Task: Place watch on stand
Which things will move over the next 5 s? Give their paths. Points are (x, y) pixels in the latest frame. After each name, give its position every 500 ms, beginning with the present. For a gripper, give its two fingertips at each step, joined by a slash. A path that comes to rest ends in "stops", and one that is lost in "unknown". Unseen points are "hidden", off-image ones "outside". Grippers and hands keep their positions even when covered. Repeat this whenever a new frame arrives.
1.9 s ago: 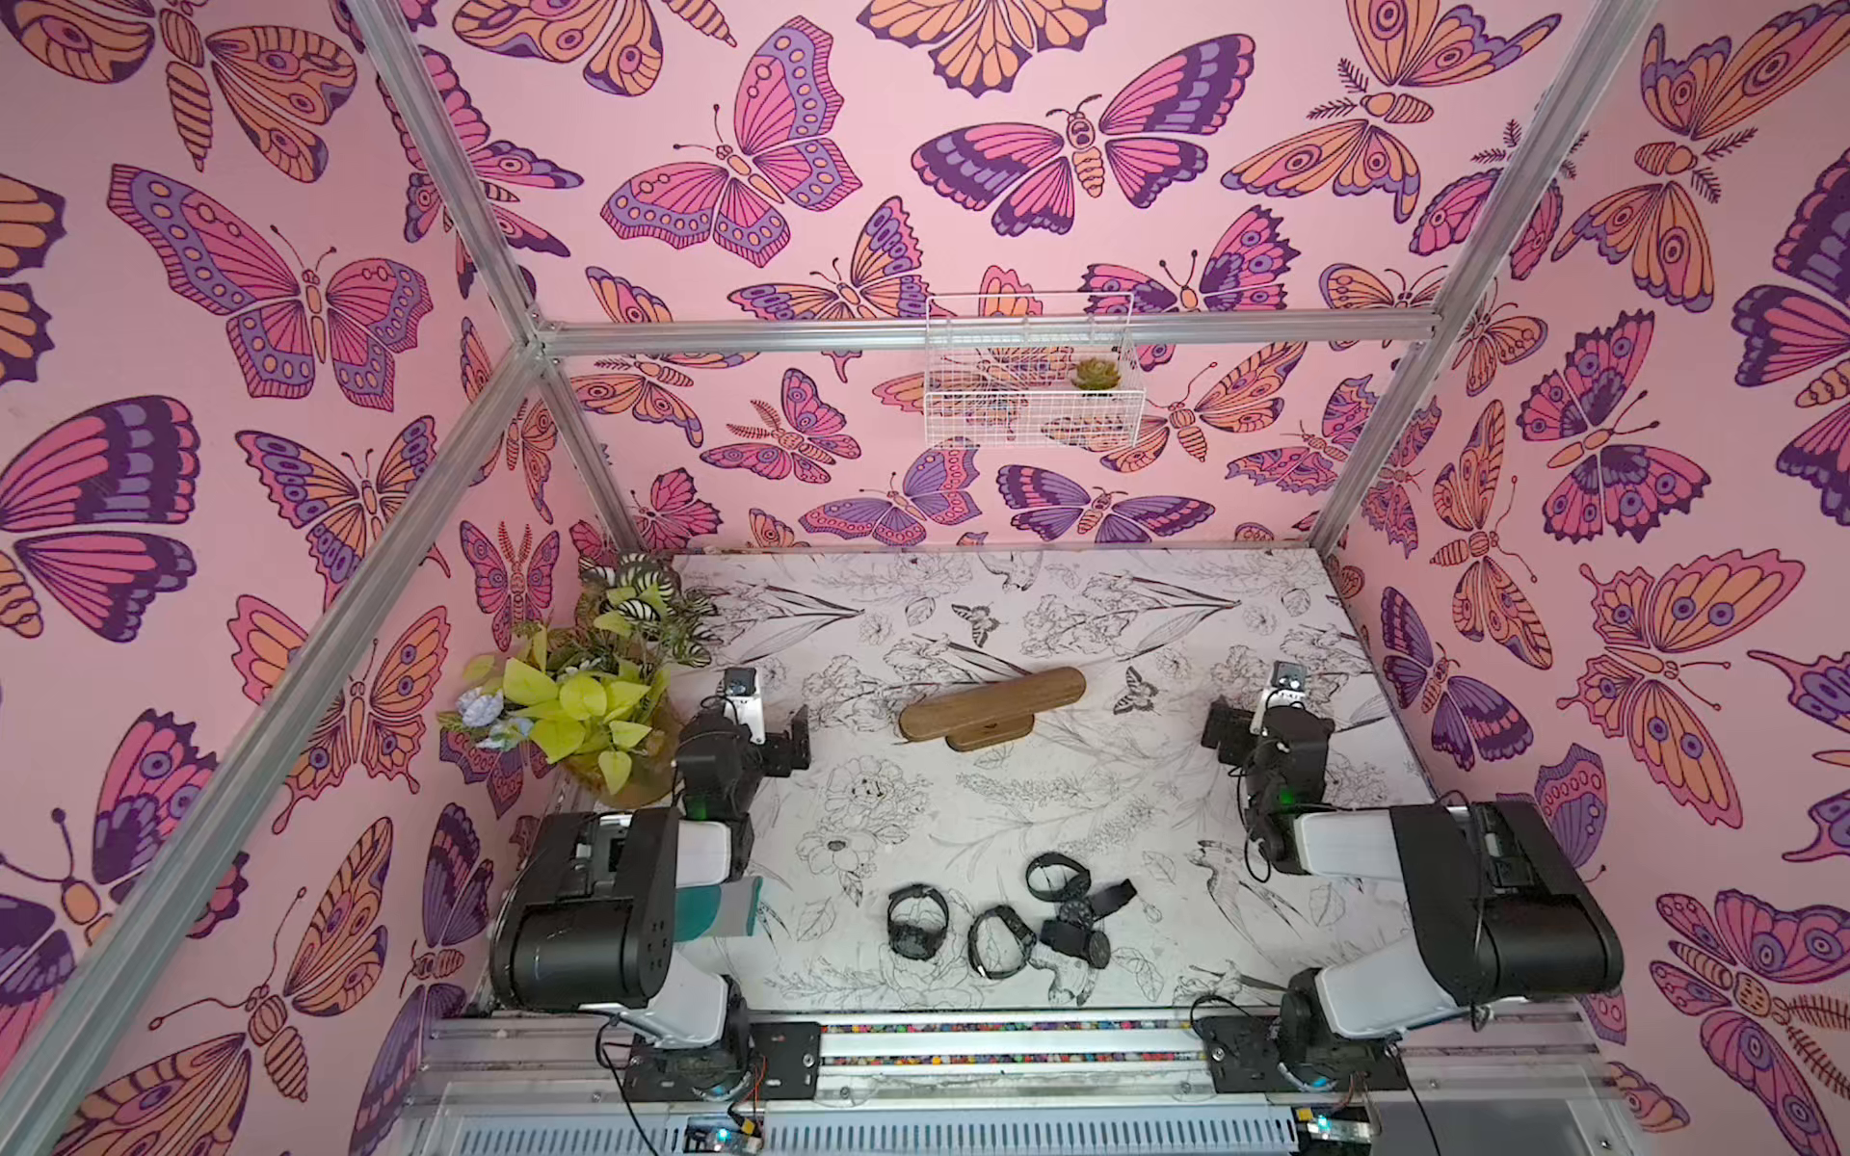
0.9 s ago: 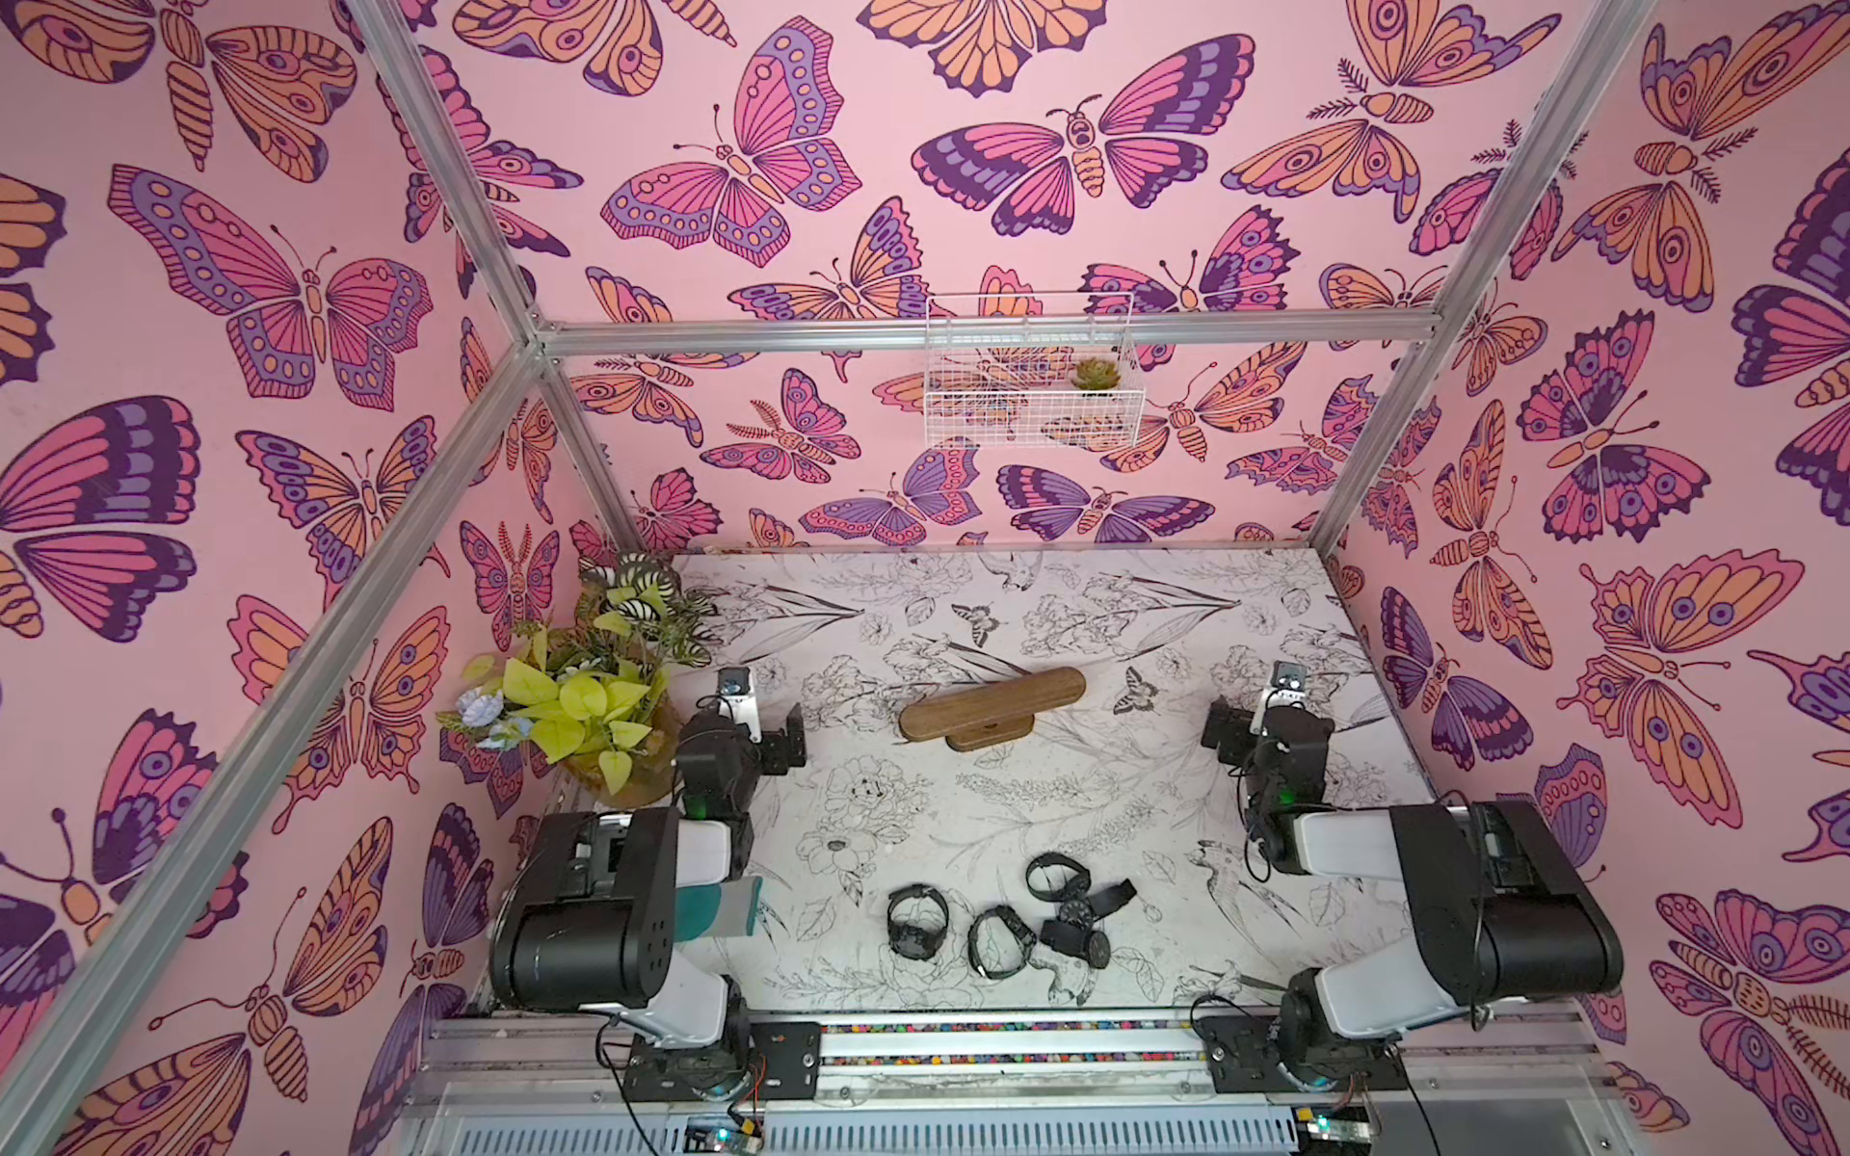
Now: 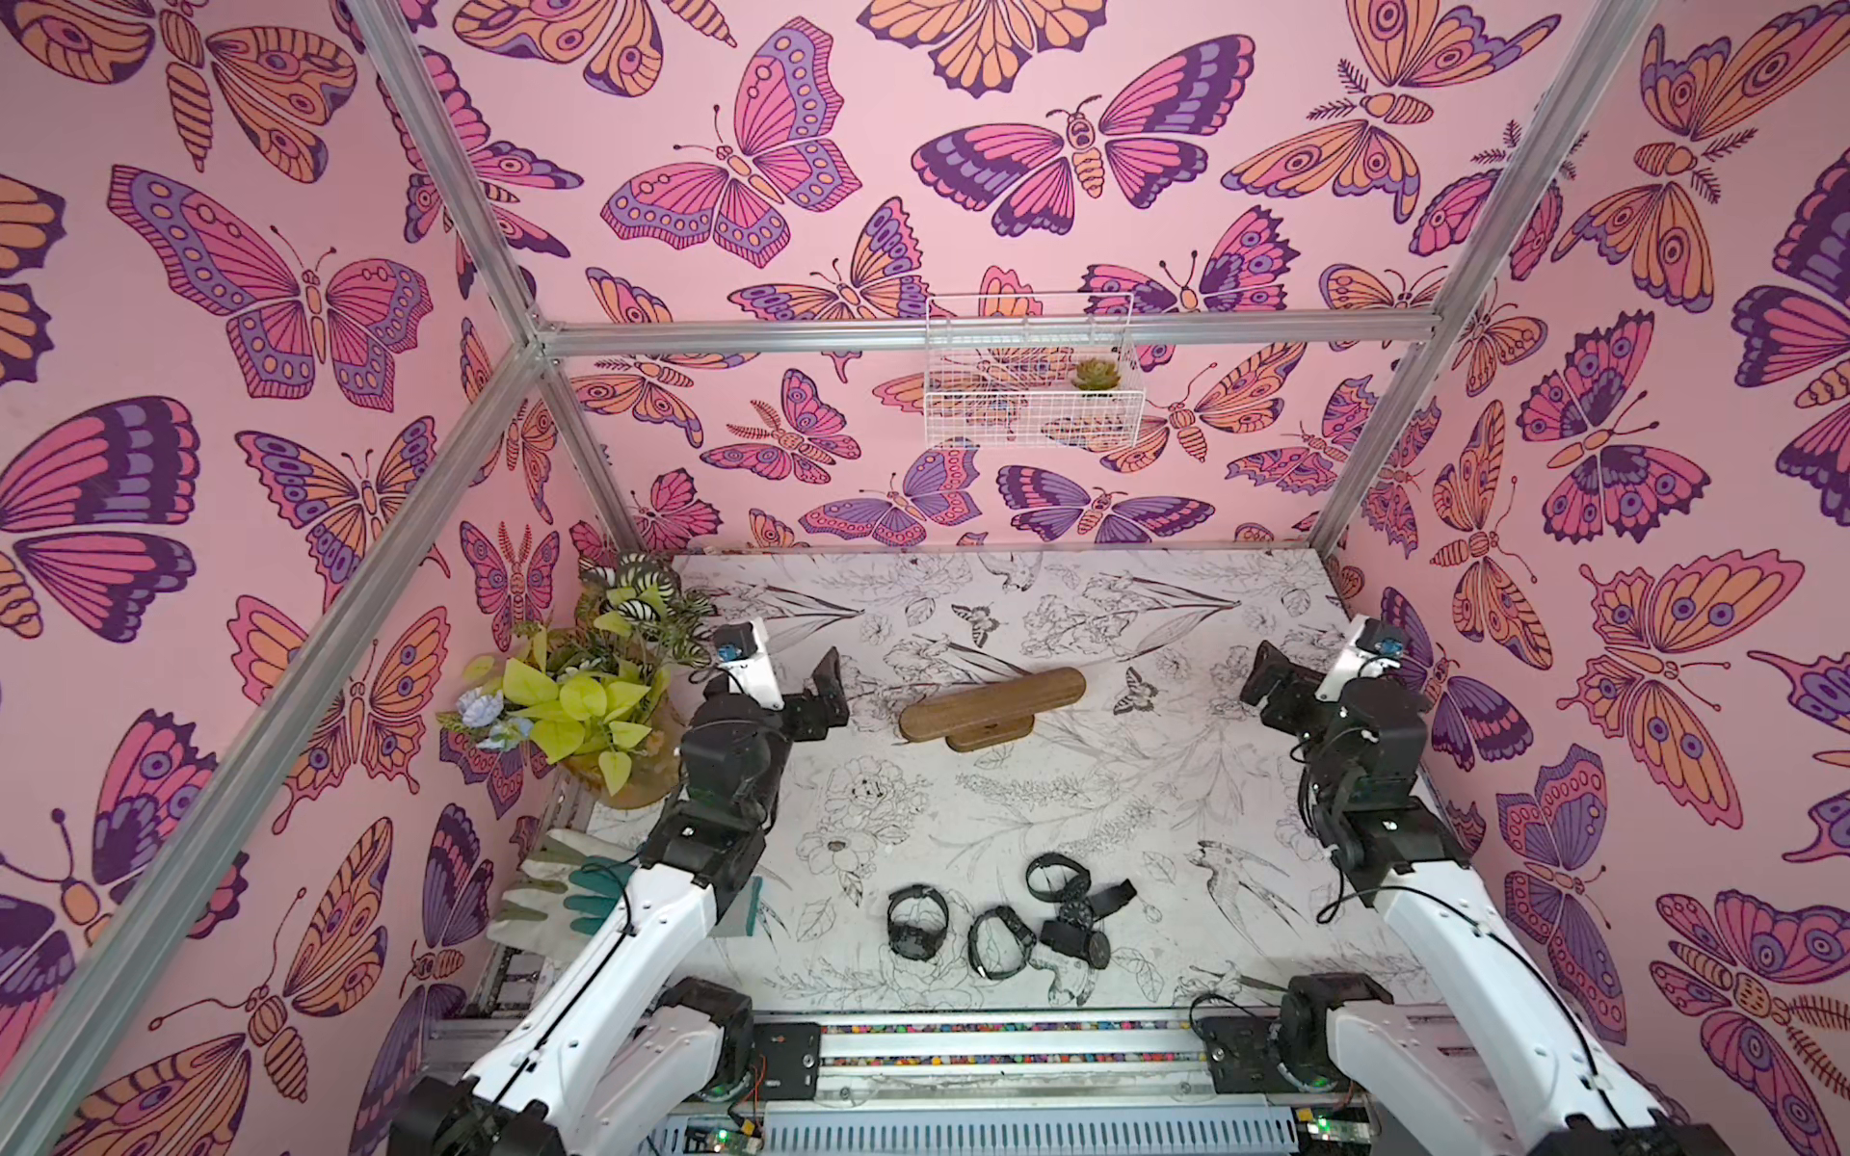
wooden watch stand: (991, 708) (991, 708) (991, 708) (991, 708) (1000, 732) (1008, 756) (1012, 766) (1017, 753) (1020, 746) stops
robot's left gripper: (759, 659)/(834, 652) (848, 673)/(917, 681) (949, 670)/(1001, 711) (984, 687)/(1016, 731) (1008, 708)/(1019, 729) (1030, 761)/(1033, 779) (1016, 762)/(1020, 793) (990, 780)/(997, 812) (986, 756)/(996, 793) (960, 747)/(972, 782) (967, 758)/(971, 771)
robot's right gripper: (1263, 645)/(1339, 671) (1224, 710)/(1290, 738) (1200, 733)/(1266, 757) (1198, 741)/(1262, 764) (1199, 747)/(1264, 770) (1201, 751)/(1266, 774) (1201, 752)/(1266, 775) (1177, 763)/(1240, 783) stops

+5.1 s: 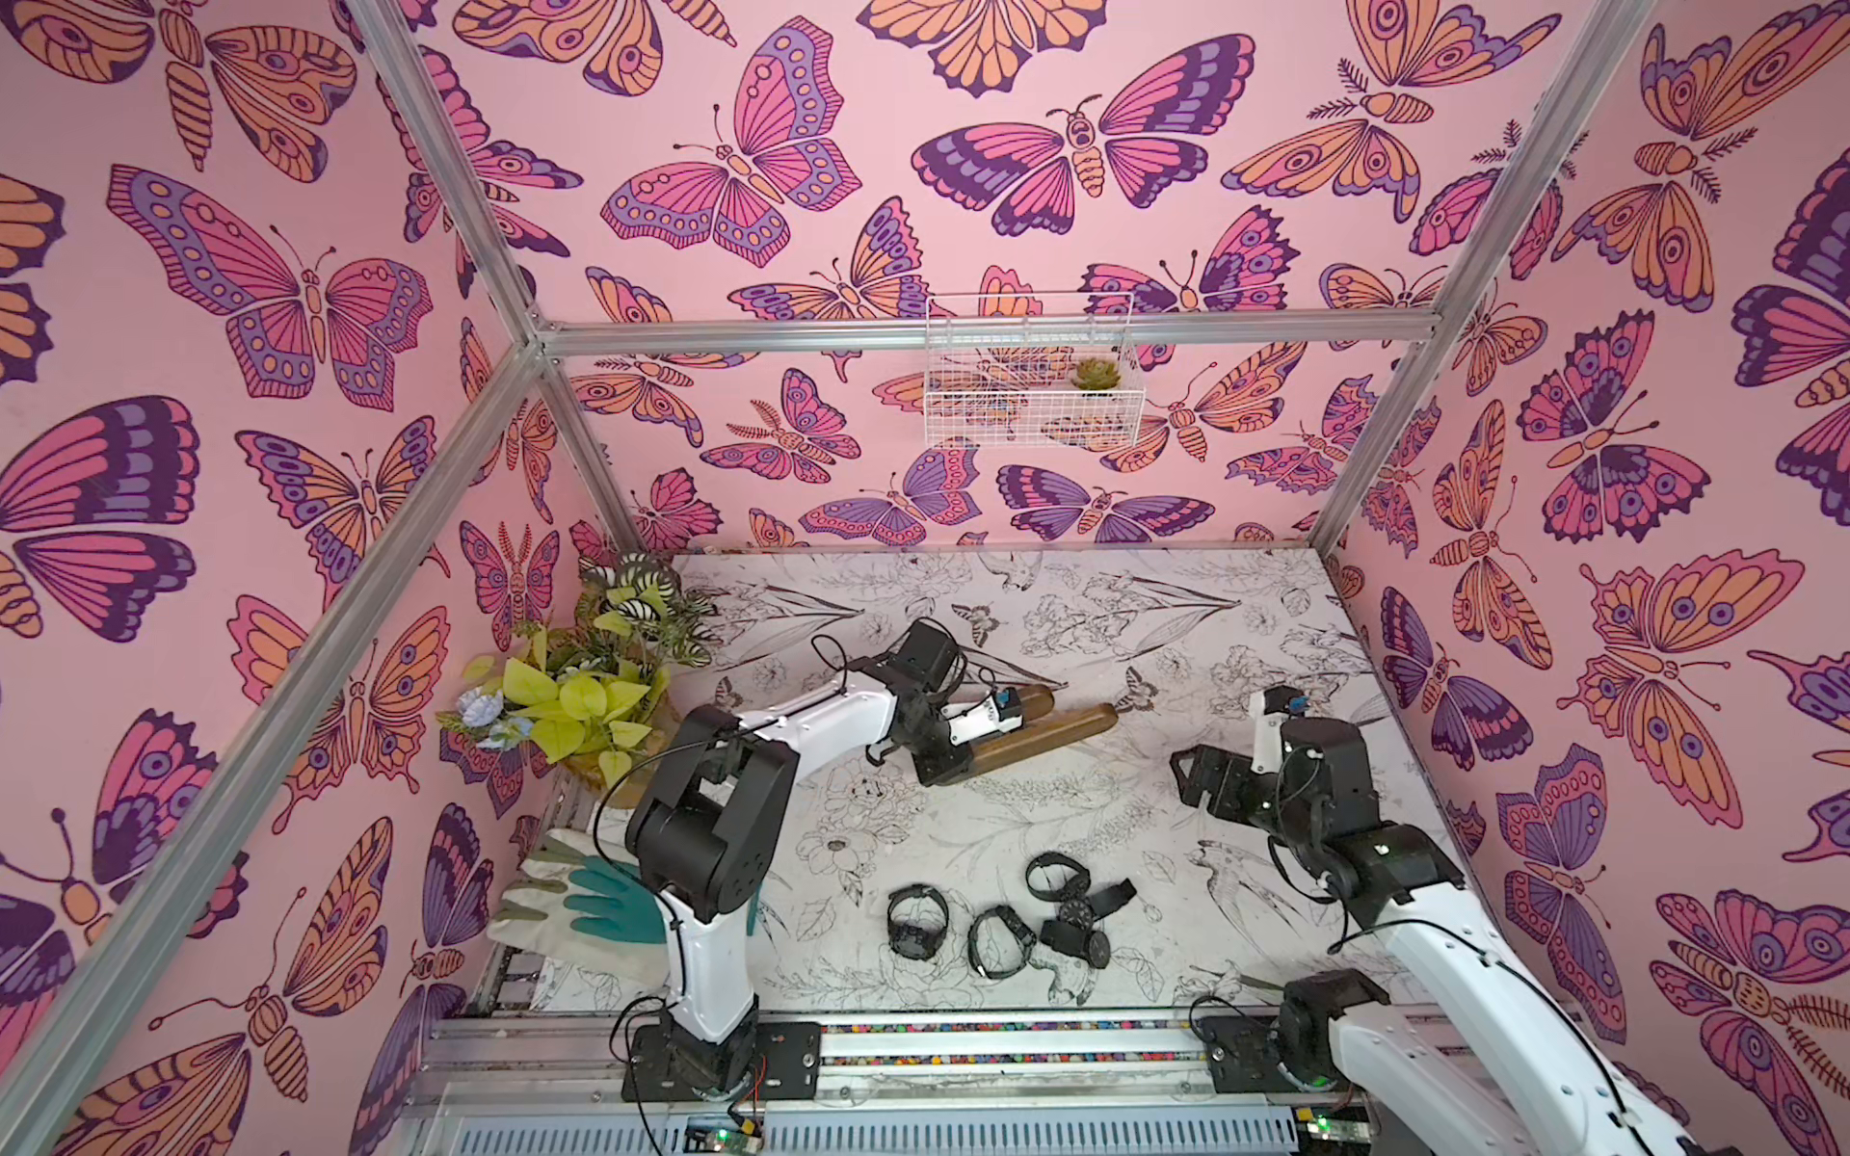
wooden watch stand: (1017, 731) (1063, 708) (1082, 713) (1080, 719) (1081, 720) (1087, 720) (1099, 732) (1101, 750) (1104, 740) stops
robot's left gripper: (969, 760)/(973, 773) (1019, 747)/(1024, 761) (1043, 758)/(1051, 771) (1037, 764)/(1045, 775) (1036, 766)/(1044, 776) (1041, 766)/(1049, 776) (1014, 735)/(1047, 766) (958, 725)/(1002, 755) (965, 733)/(1009, 768) (1012, 736)/(1057, 785) (1054, 753)/(1098, 808)
robot's right gripper: (1172, 758)/(1235, 775) (1122, 753)/(1177, 764) (1081, 718)/(1122, 738) (1087, 716)/(1094, 721) (1079, 714)/(1112, 742) (1062, 716)/(1085, 737) (1077, 719)/(1104, 741) (1079, 752)/(1109, 775) (1083, 732)/(1110, 759) (1087, 720)/(1134, 761) (1172, 743)/(1228, 784)

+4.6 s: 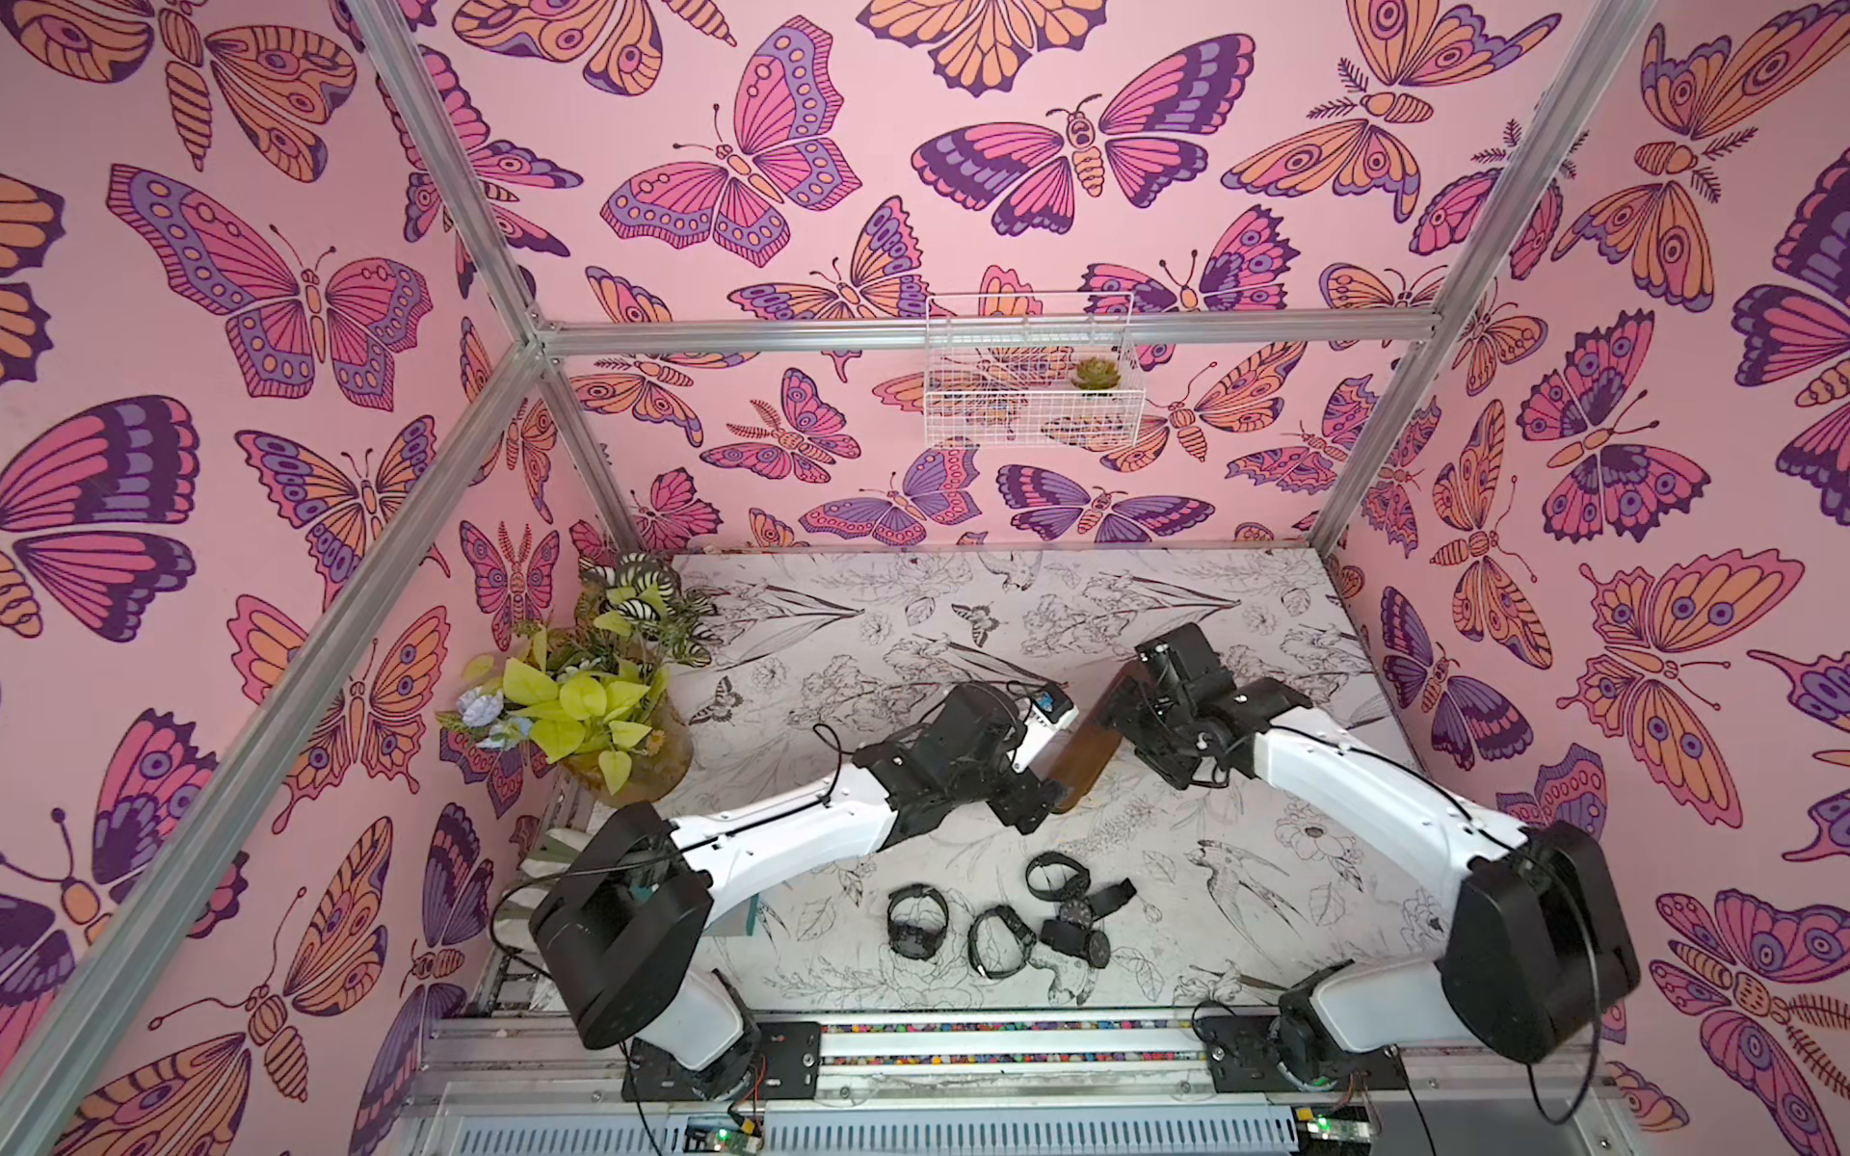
black wristwatch: (1096, 905) (1096, 905) (1096, 905) (1096, 905) (1096, 905) (1096, 905) (1094, 890) (1093, 876) (1095, 857) stops
robot's left gripper: (1025, 739)/(1069, 791) (1053, 753)/(1097, 807) (1017, 742)/(1058, 790) (971, 703)/(1016, 742) (953, 731)/(1001, 770) (910, 777)/(964, 802) (921, 780)/(973, 804) (939, 788)/(986, 814) (1040, 824)/(1067, 874) (1068, 828)/(1095, 883) (1085, 828)/(1107, 873)
robot's right gripper: (1099, 716)/(1148, 758) (1178, 750)/(1235, 790) (1183, 761)/(1242, 800) (1176, 770)/(1235, 804) (1141, 811)/(1199, 833) (1105, 882)/(1149, 892) (1091, 894)/(1122, 902) (1107, 880)/(1118, 883) (1113, 841)/(1123, 842) (1105, 835)/(1115, 836) (1096, 833)/(1106, 834)

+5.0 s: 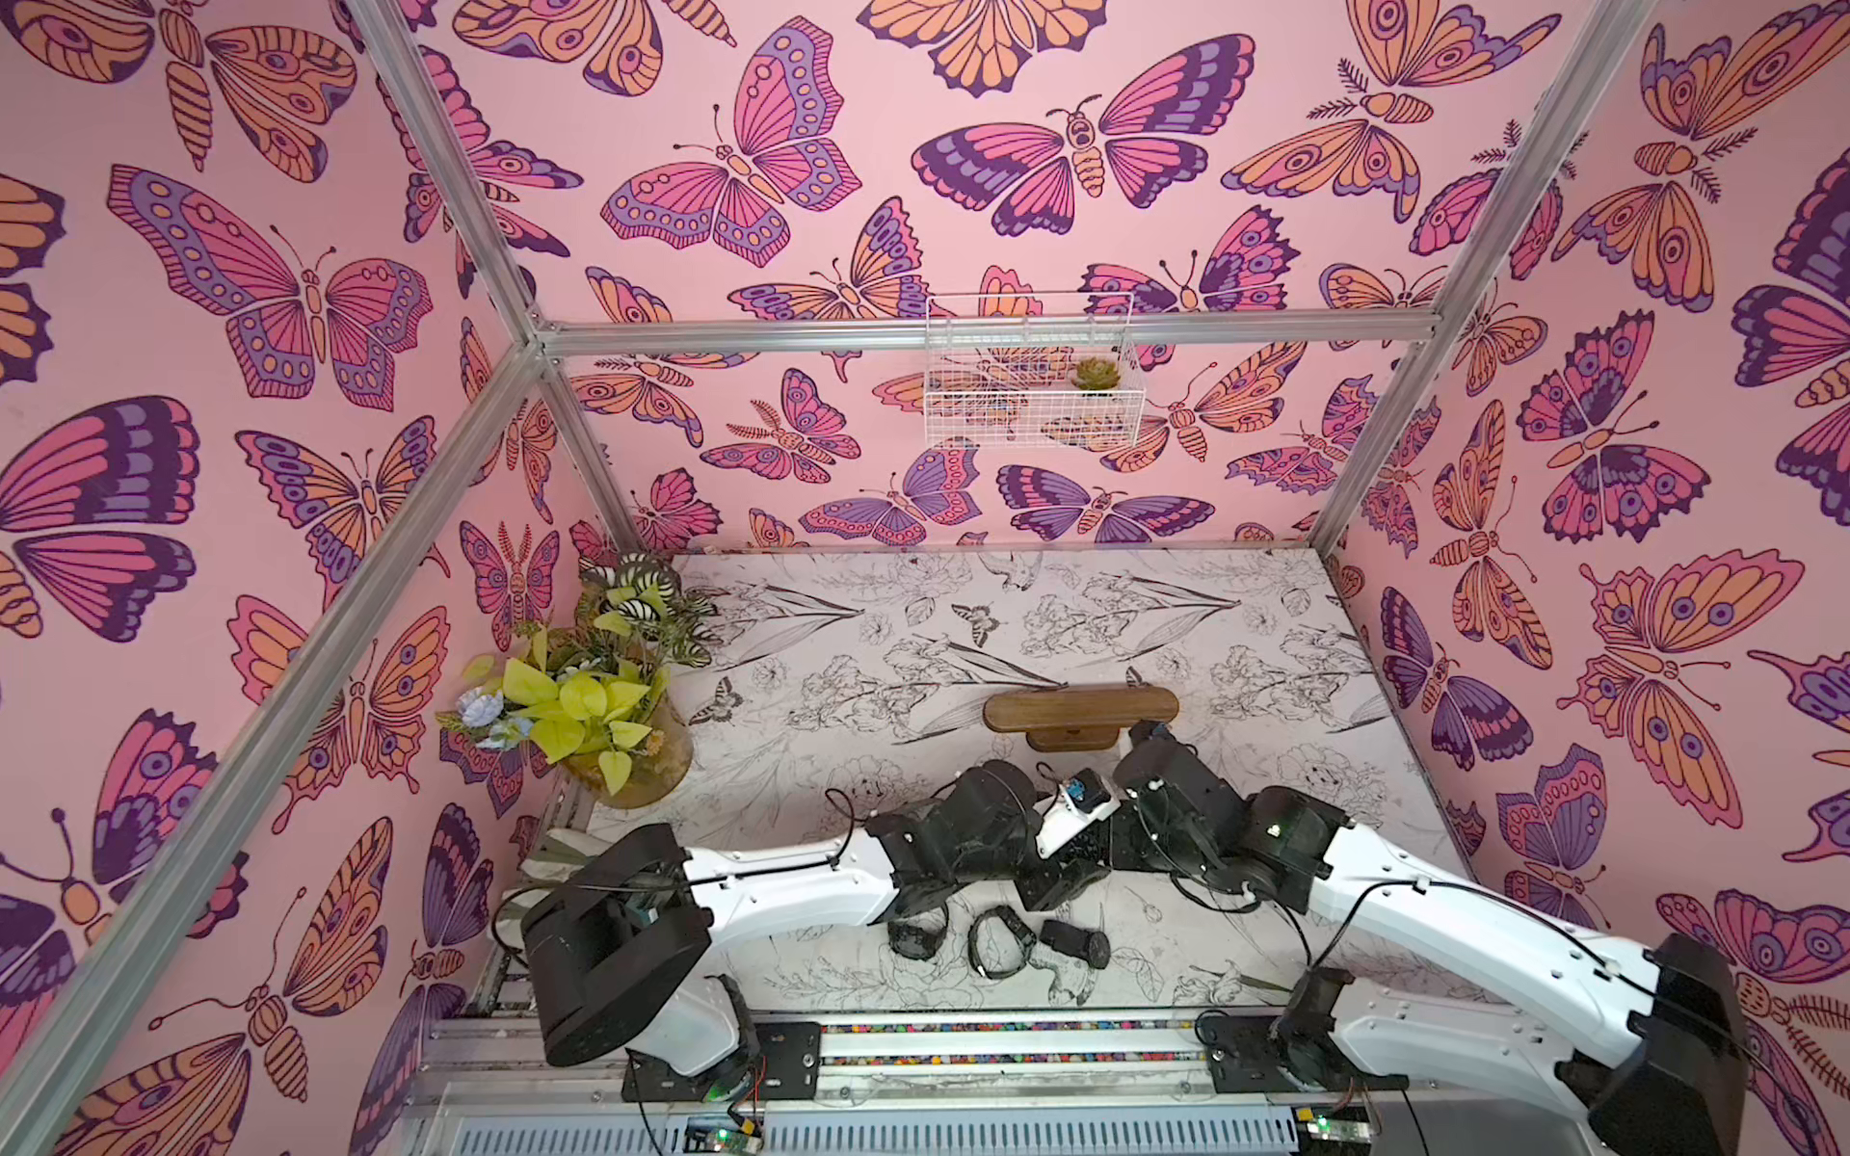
black wristwatch: (1093, 847) (1089, 845) (1085, 843) (1075, 838) (1075, 835) (1074, 834) (1067, 829) (1058, 803) (1058, 795) (1072, 796) (1085, 794)
robot's left gripper: (1085, 828)/(1107, 873) (1082, 825)/(1106, 872) (1062, 825)/(1087, 872) (1054, 824)/(1081, 872) (1059, 819)/(1083, 863) (1064, 824)/(1082, 856) (1063, 814)/(1081, 844) (1052, 781)/(1074, 805) (1055, 769)/(1080, 790) (1070, 774)/(1095, 797) (1055, 775)/(1097, 821)
robot's right gripper: (1096, 833)/(1106, 834) (1096, 833)/(1106, 834) (1088, 828)/(1099, 829) (1084, 824)/(1093, 825) (1079, 827)/(1090, 828) (1079, 828)/(1090, 829) (1093, 813)/(1119, 817) (1087, 826)/(1111, 829) (1064, 808)/(1083, 812) (1072, 798)/(1080, 800) (1093, 778)/(1097, 778)

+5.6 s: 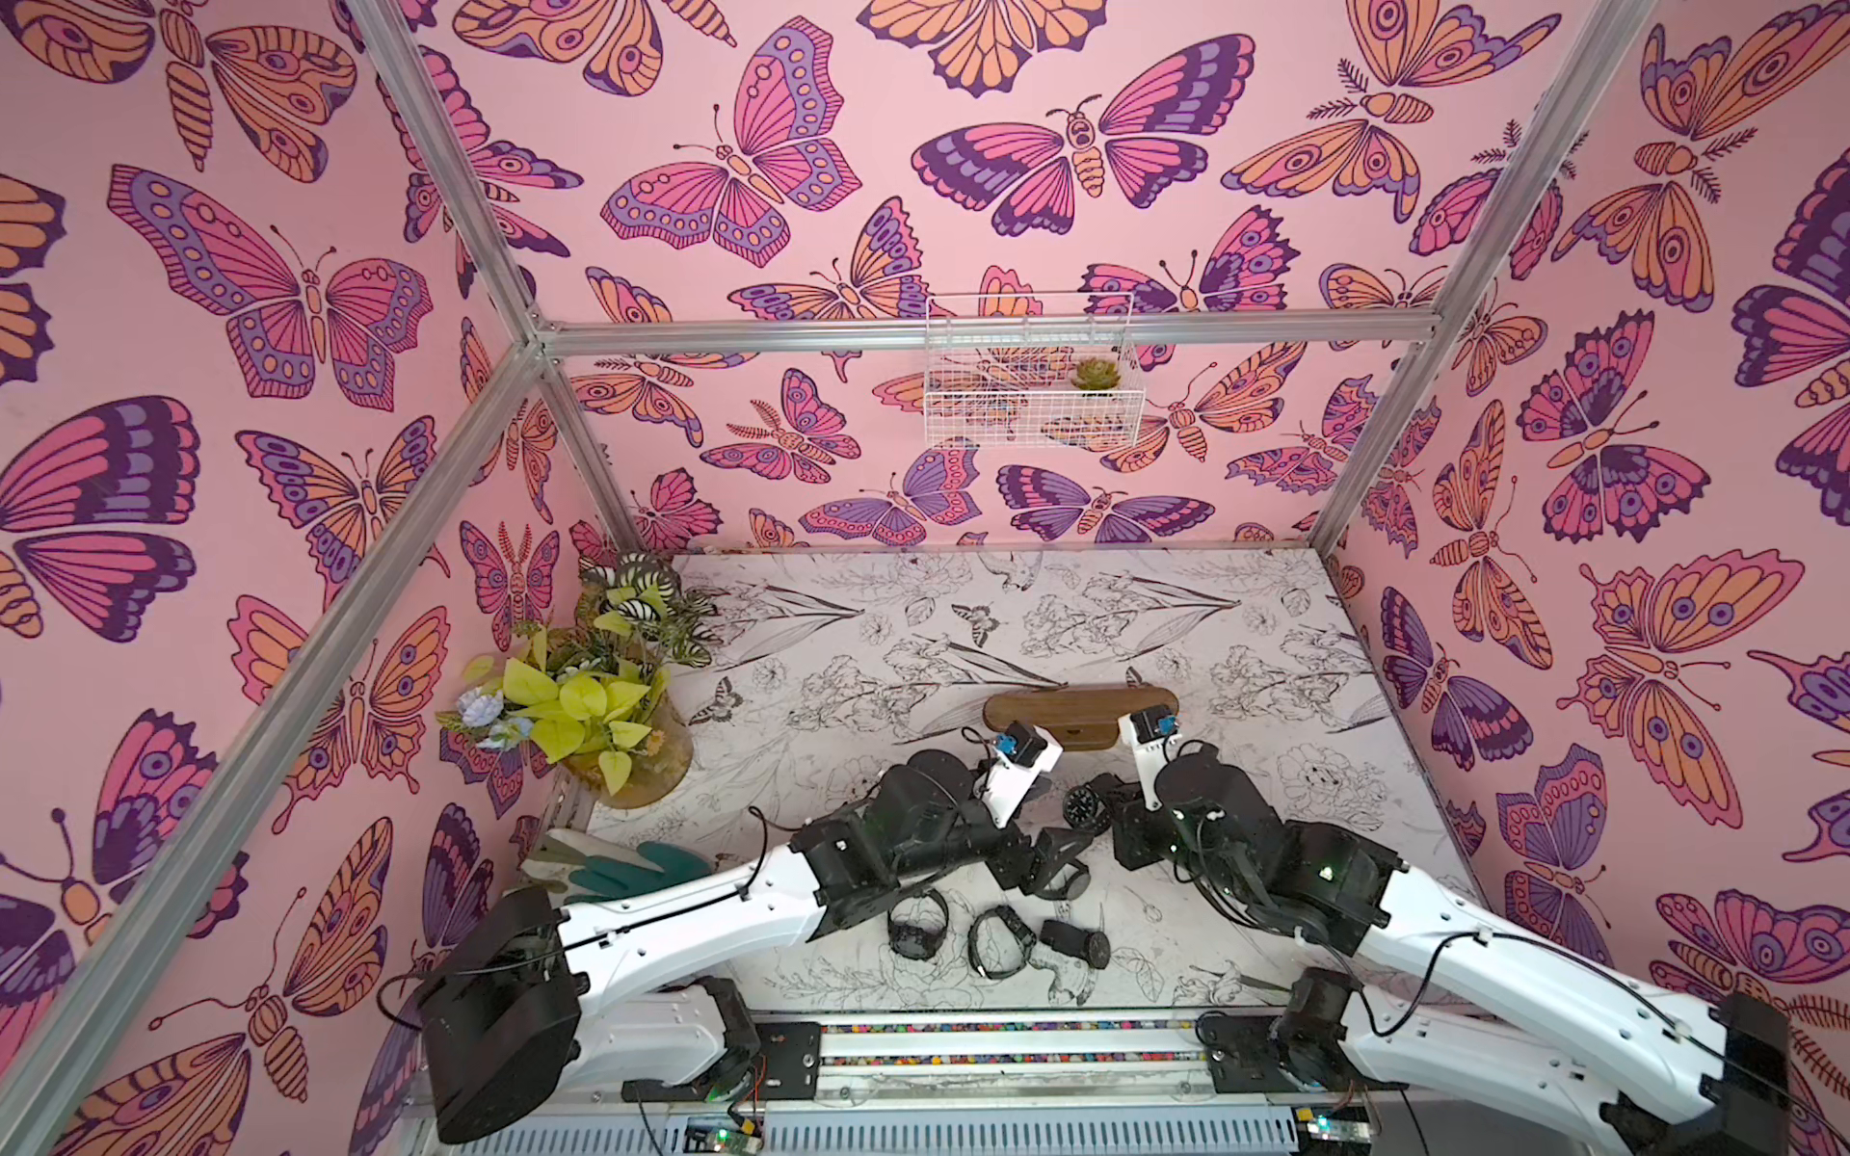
black wristwatch: (1090, 806) (1083, 809) (1080, 809) (1078, 809) (1078, 809) (1056, 785) (997, 729) hidden hidden hidden (991, 722)
robot's left gripper: (1050, 786)/(1091, 837) (1057, 796)/(1093, 836) (1057, 796)/(1092, 835) (1067, 801)/(1095, 833) (1068, 808)/(1091, 834) (1059, 798)/(1081, 820) (974, 694)/(1002, 702) (957, 694)/(985, 701) (969, 693)/(997, 698) (987, 698)/(1015, 704) (994, 698)/(1022, 705)
robot's right gripper: (1100, 794)/(1104, 793) (1092, 798)/(1097, 796) (1088, 802)/(1093, 801) (1089, 801)/(1093, 799) (1090, 801)/(1094, 799) (1082, 803)/(1102, 796) (1151, 761)/(1198, 766) (1168, 756)/(1211, 773) (1154, 691)/(1193, 713) (1137, 679)/(1174, 701) (1131, 677)/(1166, 699)

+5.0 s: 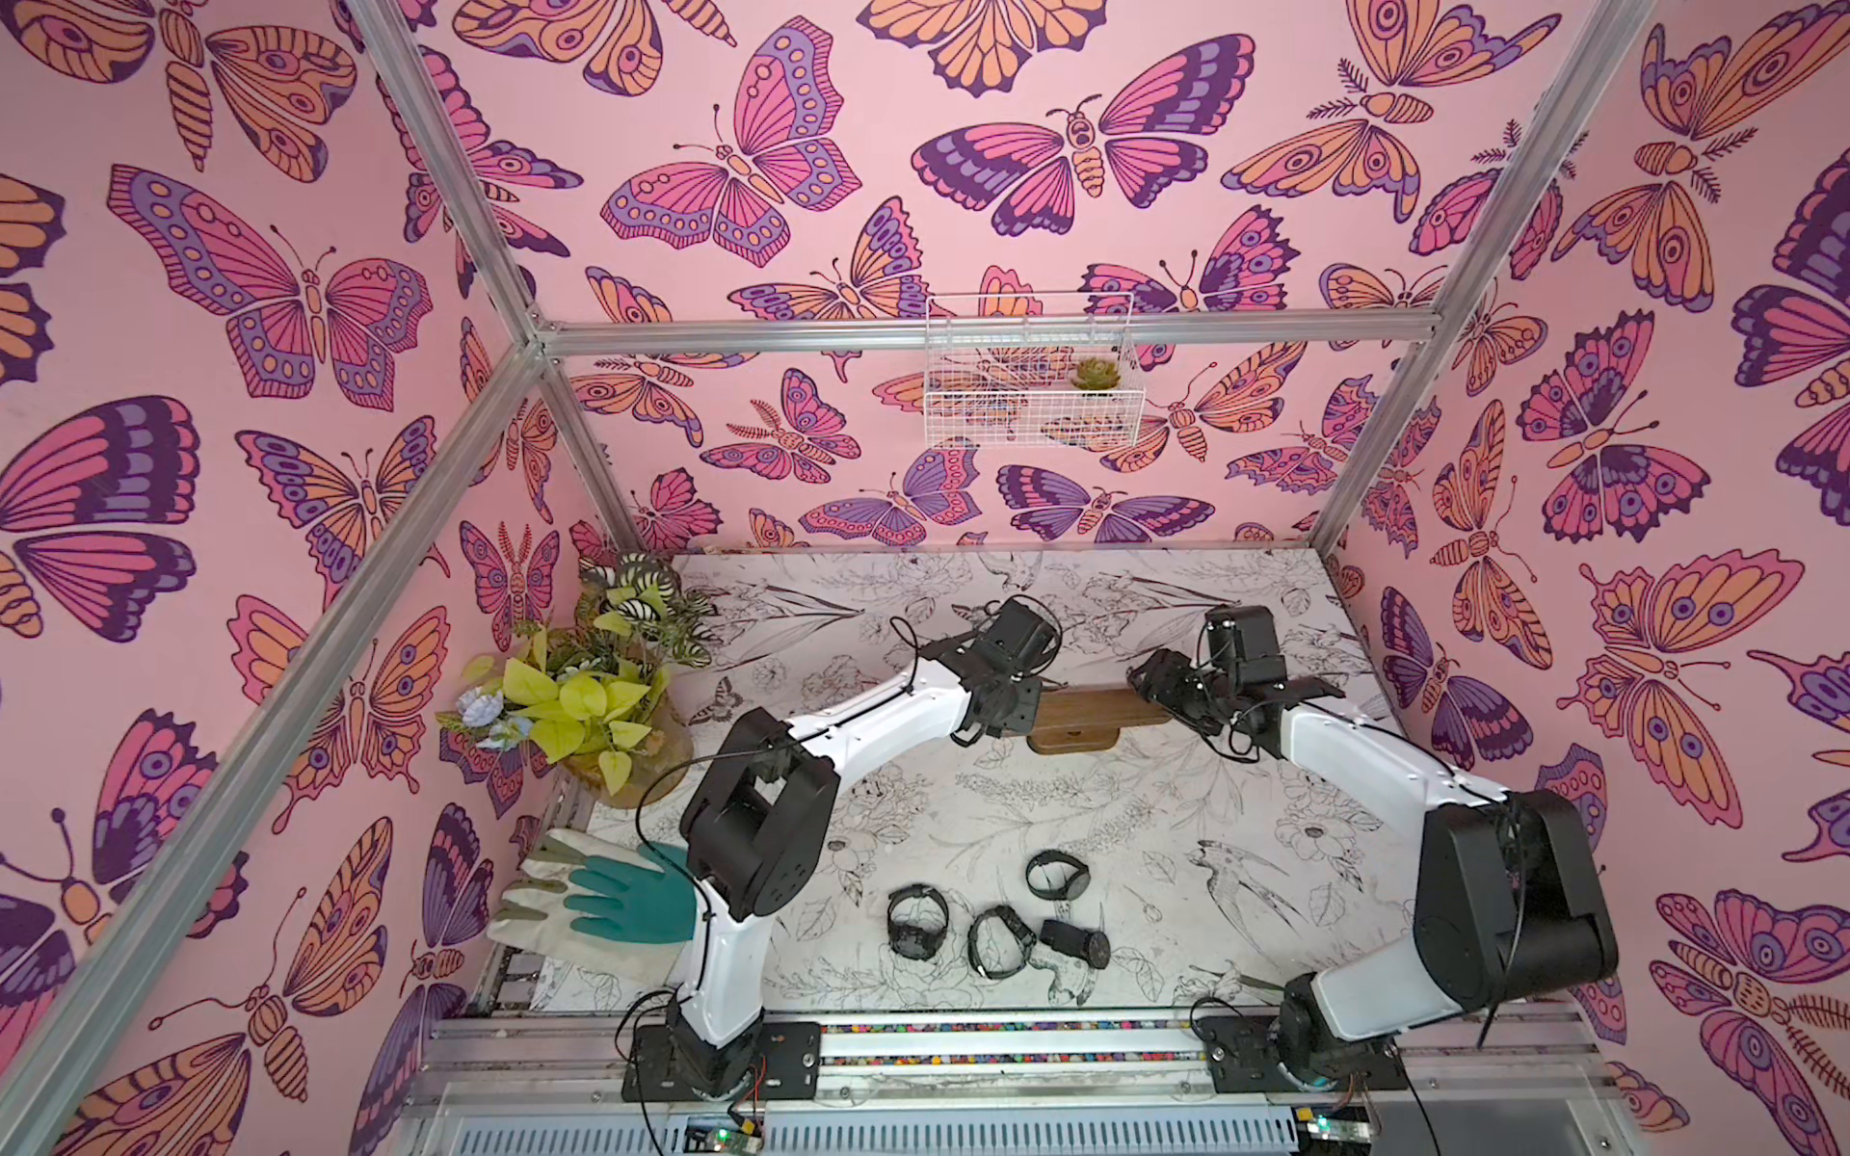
black wristwatch: (991, 722) (991, 722) (990, 721) (989, 722) (990, 727) (994, 731) (997, 734) (997, 734) (1006, 734) (1030, 735) (1052, 737)
robot's left gripper: (994, 698)/(1022, 705) (993, 701)/(1022, 708) (995, 692)/(1025, 700) (987, 694)/(1022, 702) (983, 700)/(1021, 709) (987, 706)/(1030, 717) (988, 712)/(1027, 721) (985, 714)/(1024, 723) (993, 715)/(1031, 724) (1033, 718)/(1069, 728) (1007, 733)/(1051, 747)
robot's right gripper: (1131, 677)/(1166, 699) (1138, 672)/(1176, 694) (1139, 690)/(1173, 708) (1139, 704)/(1171, 725) (1139, 705)/(1170, 726) (1142, 707)/(1174, 728) (1144, 709)/(1175, 730) (1144, 709)/(1176, 730) (1144, 709)/(1176, 730) (1144, 710)/(1175, 731) (1164, 714)/(1206, 739)

